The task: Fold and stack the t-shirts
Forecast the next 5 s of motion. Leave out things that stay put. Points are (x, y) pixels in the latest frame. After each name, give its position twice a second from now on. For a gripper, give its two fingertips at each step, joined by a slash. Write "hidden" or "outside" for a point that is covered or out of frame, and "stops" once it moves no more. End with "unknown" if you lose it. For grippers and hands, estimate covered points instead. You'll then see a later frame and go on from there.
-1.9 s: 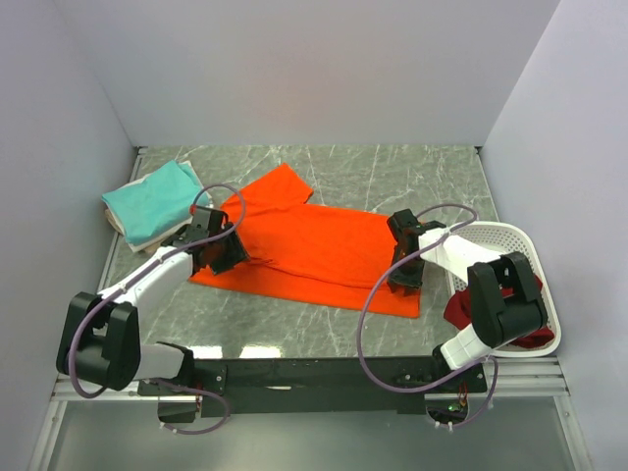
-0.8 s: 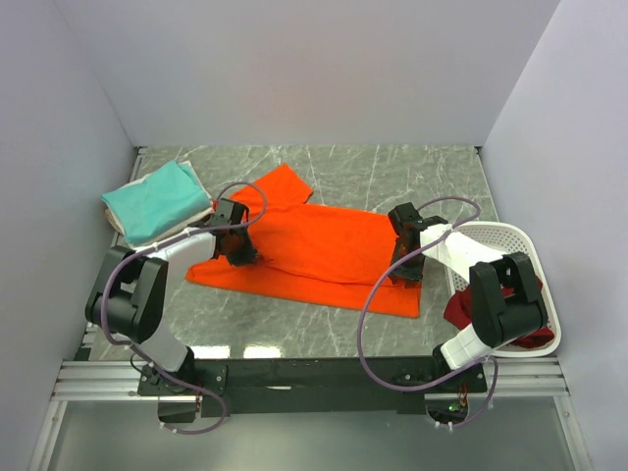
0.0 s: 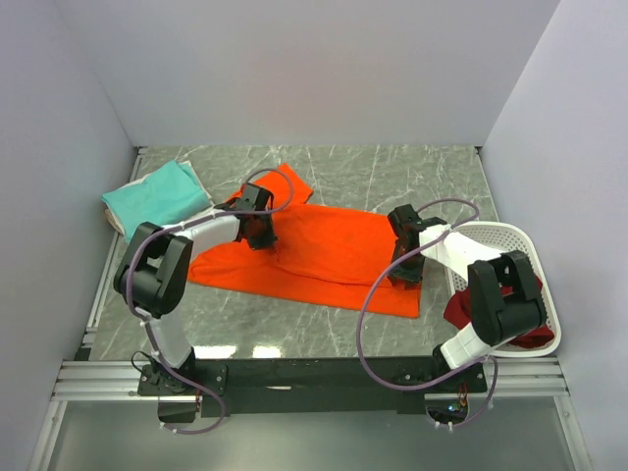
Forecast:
robot's left gripper: (274, 246)/(274, 246) (280, 243)/(281, 243) (273, 236)/(287, 232) (250, 231)/(273, 223) (222, 270)/(245, 259) (222, 269)/(244, 257) (222, 269)/(244, 257) (221, 270)/(243, 257) (219, 274)/(242, 261) (221, 257)/(244, 246) (221, 270)/(242, 256)
robot's right gripper: (395, 284)/(405, 287) (395, 284)/(404, 287) (400, 277)/(410, 280) (395, 258)/(406, 262) (322, 270)/(332, 270) (307, 281)/(317, 281) (308, 279)/(318, 279) (314, 265)/(324, 266) (317, 254)/(327, 254) (348, 265)/(360, 267) (358, 290)/(370, 293)

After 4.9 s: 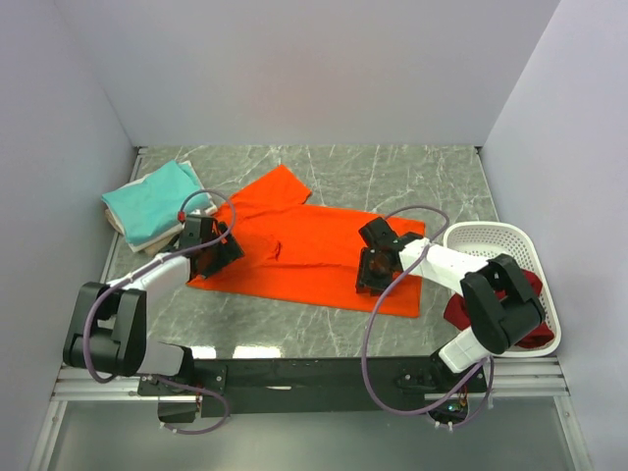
orange t-shirt: (305, 250) (299, 257) (298, 271) (304, 280) (304, 280) (303, 282) (302, 284) (298, 291) (296, 294) stops
robot's left gripper: (221, 268)/(243, 254) (219, 289)/(237, 269) (214, 303)/(232, 280) (200, 291)/(219, 268) (228, 261)/(250, 245) (234, 279)/(256, 263) (229, 285)/(251, 268) (223, 292)/(245, 274) (217, 298)/(240, 278) (217, 281)/(241, 262) (223, 258)/(248, 240)
robot's right gripper: (358, 290)/(370, 293) (355, 296)/(366, 299) (360, 311)/(372, 314) (373, 323)/(386, 326) (383, 276)/(396, 280) (382, 285)/(394, 289) (381, 293)/(393, 297) (377, 301)/(389, 305) (378, 303)/(390, 307) (393, 260)/(406, 264) (407, 248)/(416, 251)

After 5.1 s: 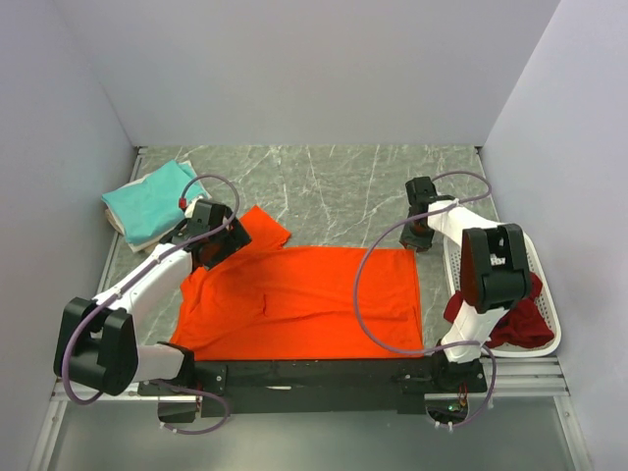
orange t-shirt: (295, 295) (295, 295) (295, 295) (295, 295) (295, 295) (295, 295) (295, 295) (295, 295) (295, 291) (295, 276) (296, 257)
robot's left gripper: (222, 258)/(247, 240) (224, 243)/(250, 228) (229, 233)/(256, 220) (233, 225)/(256, 214) (235, 214)/(253, 206) (243, 204)/(257, 200) (251, 207)/(259, 205) (255, 206)/(255, 206) (256, 203)/(256, 203) (254, 183)/(254, 183) (253, 157)/(253, 157)
robot's right gripper: (408, 247)/(417, 250) (409, 246)/(414, 248) (409, 249)/(415, 251) (412, 252)/(412, 252) (411, 253)/(411, 253) (410, 253)/(410, 253) (410, 253)/(410, 253) (410, 254)/(410, 254) (410, 251)/(410, 251) (409, 232)/(409, 232) (406, 201)/(406, 201)

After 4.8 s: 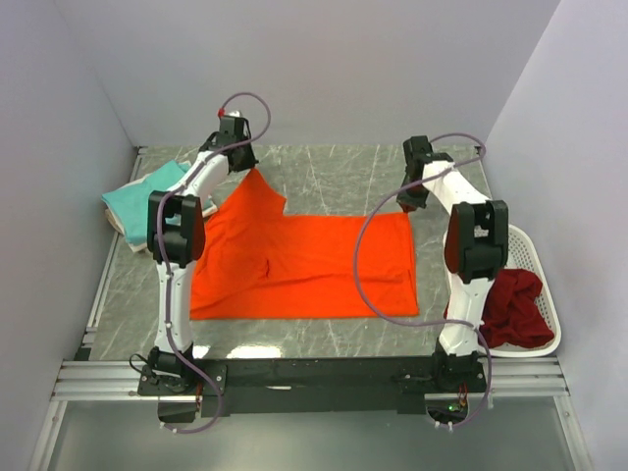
robot's left gripper: (253, 166)/(253, 166) (250, 177)/(250, 177) (245, 215)/(245, 215) (228, 242)/(228, 242) (220, 252)/(220, 252) (217, 258)/(217, 258) (213, 277)/(223, 268) (209, 282)/(223, 269) (214, 289)/(225, 278) (220, 288)/(226, 282) (224, 286)/(224, 286)
robot's right gripper: (407, 211)/(407, 211) (407, 207)/(407, 207) (412, 224)/(412, 224) (414, 237)/(414, 237) (414, 244)/(414, 244) (413, 248)/(413, 248) (408, 240)/(418, 244) (306, 259)/(315, 258) (268, 273)/(278, 271) (269, 276)/(278, 275) (269, 278)/(270, 278)

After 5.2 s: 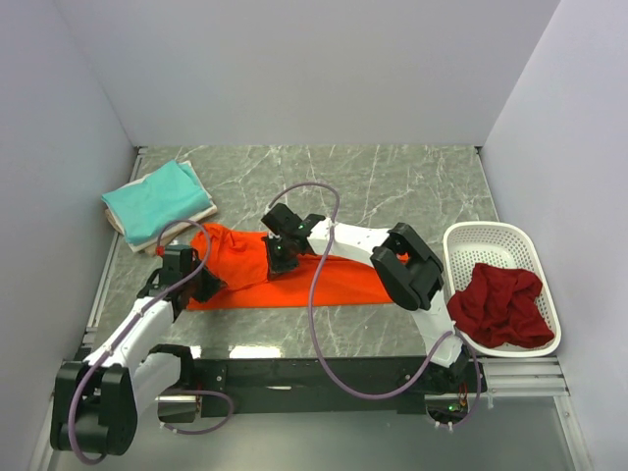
robot's left gripper: (225, 283)/(225, 283) (227, 287)/(227, 287) (232, 298)/(232, 298) (225, 304)/(231, 297) (193, 262)/(206, 244) (199, 231)/(205, 223) (202, 229)/(207, 223) (202, 232)/(207, 225) (205, 234)/(207, 231) (202, 238)/(202, 238) (195, 242)/(195, 242)
robot's right gripper: (270, 278)/(270, 278) (271, 274)/(271, 274) (276, 280)/(276, 280) (278, 281)/(278, 281) (297, 269)/(308, 268) (356, 251)/(366, 253) (373, 245)/(383, 248) stops

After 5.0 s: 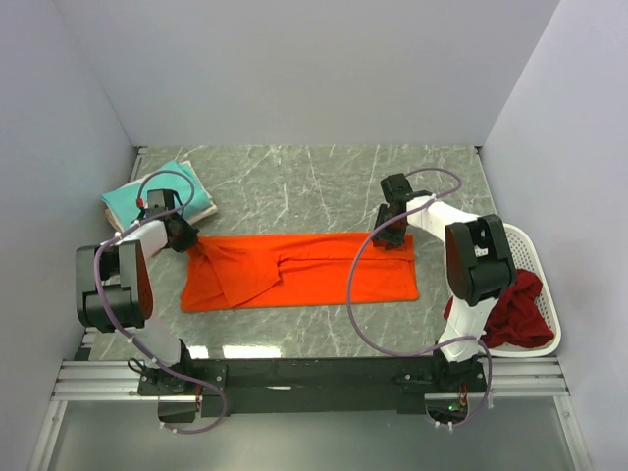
orange t-shirt: (297, 271) (297, 271) (297, 271) (297, 271) (302, 265) (314, 267) (317, 269) (317, 270) (318, 268) (316, 265) (313, 257)
robot's left gripper: (195, 242)/(195, 242) (188, 238)/(198, 229) (203, 233)/(213, 223) (212, 255)/(222, 246) (220, 238)/(230, 230) (247, 212)/(259, 206) (273, 192)/(286, 188) (283, 187)/(302, 182) (274, 196)/(294, 188) (271, 220)/(291, 212) (275, 209)/(295, 201)
robot's right gripper: (376, 244)/(386, 247) (376, 242)/(387, 244) (367, 234)/(377, 236) (369, 254)/(378, 256) (373, 263)/(382, 265) (378, 290)/(387, 293) (359, 312)/(368, 315) (352, 307)/(363, 309) (370, 325)/(385, 324) (364, 332)/(378, 331) (363, 341)/(365, 340)

